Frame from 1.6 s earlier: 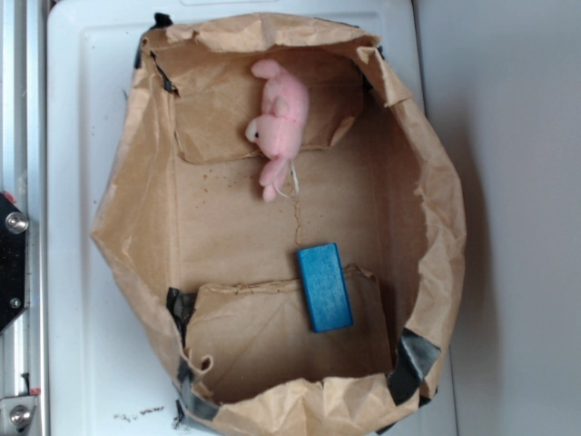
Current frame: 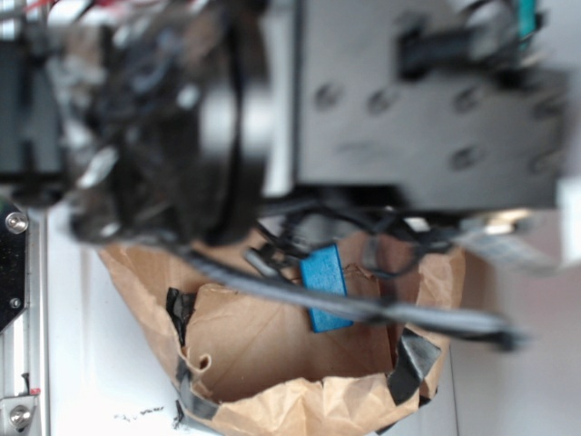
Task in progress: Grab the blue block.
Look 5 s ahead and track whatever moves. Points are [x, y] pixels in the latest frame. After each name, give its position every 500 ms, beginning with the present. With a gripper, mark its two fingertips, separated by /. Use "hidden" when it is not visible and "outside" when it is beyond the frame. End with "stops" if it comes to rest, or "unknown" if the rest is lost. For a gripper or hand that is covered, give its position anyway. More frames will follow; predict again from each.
blue rectangular block: [325, 287] [325, 287] [325, 287] [325, 287] hidden hidden hidden hidden hidden hidden [243, 155]
robot's right gripper: [378, 101]/[320, 187] [365, 178]/[285, 224] [356, 241]/[273, 277] [366, 301]/[280, 332] [373, 283]/[296, 309] [381, 287]/[307, 308] [376, 297]/[319, 312] [342, 248]/[288, 271] [304, 149]/[257, 198] [301, 140]/[274, 209] [297, 120]/[292, 202]

